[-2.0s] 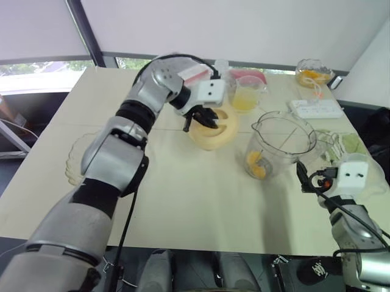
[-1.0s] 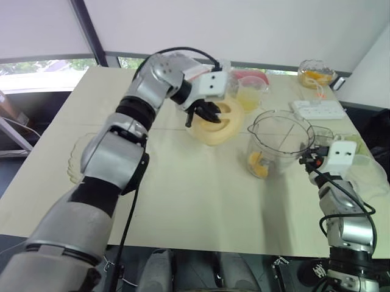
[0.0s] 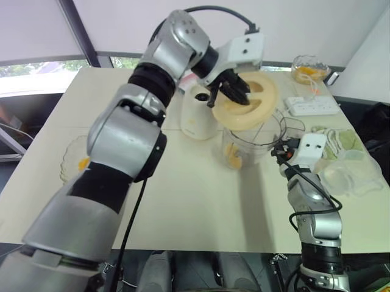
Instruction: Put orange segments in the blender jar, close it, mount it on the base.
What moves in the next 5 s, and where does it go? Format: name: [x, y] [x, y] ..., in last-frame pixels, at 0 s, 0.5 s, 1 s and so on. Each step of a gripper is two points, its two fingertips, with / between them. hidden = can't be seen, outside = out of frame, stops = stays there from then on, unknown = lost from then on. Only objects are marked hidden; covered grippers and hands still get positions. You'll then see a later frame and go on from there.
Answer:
yellow blender lid: [246, 100] [245, 113] [239, 124] [239, 125] [236, 122] [234, 123] [232, 126] [233, 127] [235, 129] [228, 128] [228, 135]
clear blender jar: [249, 136] [235, 142] [233, 144] [233, 145] [233, 146] [232, 147] [231, 148] [231, 148] stops
left gripper: [249, 104]/[250, 94] [247, 117]/[250, 105] [243, 128]/[247, 117] [242, 129]/[246, 118] [240, 125]/[244, 115] [237, 127]/[241, 116] [235, 130]/[239, 120] [236, 131]/[240, 121] [239, 133]/[243, 122] [232, 132]/[236, 122] [232, 138]/[235, 129]
right gripper: [275, 144]/[284, 141] [260, 146]/[268, 144] [258, 147]/[266, 145] [258, 147]/[267, 145] [260, 146]/[272, 147] [259, 146]/[272, 146] [258, 146]/[270, 146] [257, 146]/[269, 145] [257, 148]/[269, 147] stops

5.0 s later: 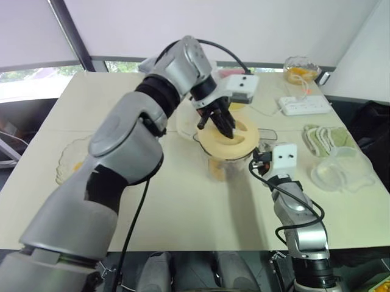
yellow blender lid: [228, 134] [227, 136] [227, 137] [227, 139] [230, 139] [233, 141] [231, 140] [227, 139] [223, 130] [225, 127] [225, 131]
left gripper: [232, 138]/[235, 128] [231, 140]/[235, 131] [230, 142]/[234, 132] [232, 142]/[234, 133] [235, 141]/[235, 132] [238, 142]/[239, 133] [235, 141]/[236, 133] [231, 146]/[228, 130] [229, 134]/[224, 120] [231, 129]/[228, 120] [231, 117]/[228, 108]

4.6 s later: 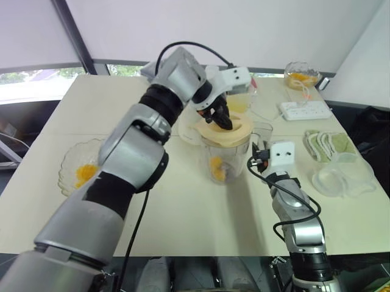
yellow blender lid: [225, 127] [225, 132] [224, 137] [235, 136] [243, 126] [247, 106] [241, 44] [213, 6] [202, 20] [200, 32] [200, 33]
clear blender jar: [225, 150] [226, 151] [227, 153] [234, 152] [240, 145] [243, 130] [235, 80] [208, 50] [200, 62] [199, 70] [199, 71]
left gripper: [231, 129]/[228, 120] [231, 114]/[229, 105] [232, 99]/[229, 90] [209, 89]/[207, 83] [187, 116]/[180, 111] [172, 140]/[160, 135] [180, 151]/[169, 144] [183, 147]/[171, 140] [180, 147]/[168, 140] [178, 150]/[166, 143] [179, 156]/[167, 148]
right gripper: [253, 142]/[266, 141] [253, 144]/[266, 144] [254, 147]/[267, 146] [262, 151]/[274, 149] [269, 143]/[281, 141] [273, 126]/[285, 124] [267, 73]/[278, 70] [243, 38]/[254, 35] [233, 47]/[243, 45] [228, 57]/[239, 54] [224, 70]/[241, 67]

